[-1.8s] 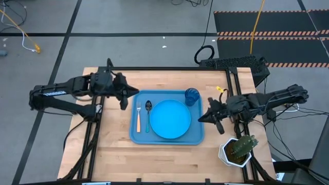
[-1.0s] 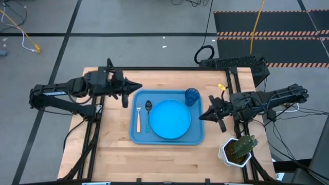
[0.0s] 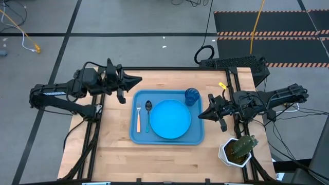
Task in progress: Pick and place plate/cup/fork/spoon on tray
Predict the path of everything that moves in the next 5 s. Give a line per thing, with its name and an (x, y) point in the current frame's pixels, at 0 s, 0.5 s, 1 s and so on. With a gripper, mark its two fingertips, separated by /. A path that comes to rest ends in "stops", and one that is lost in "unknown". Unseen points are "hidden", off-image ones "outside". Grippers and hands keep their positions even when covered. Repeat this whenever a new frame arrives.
robot's left gripper: (142, 78)/(142, 78) (144, 84)/(144, 84) (139, 86)/(139, 86) (134, 92)/(134, 92) (132, 97)/(132, 97) (132, 101)/(132, 101) (132, 103)/(132, 103) (132, 104)/(132, 104) (132, 106)/(132, 106) (130, 105)/(130, 105) (129, 105)/(129, 105)
robot's right gripper: (199, 117)/(199, 117) (199, 118)/(199, 118) (207, 113)/(207, 113) (204, 114)/(204, 114) (201, 115)/(201, 115) (200, 116)/(200, 116) (199, 110)/(199, 110) (200, 110)/(200, 110) (200, 112)/(200, 112) (202, 112)/(202, 112) (202, 112)/(202, 112)

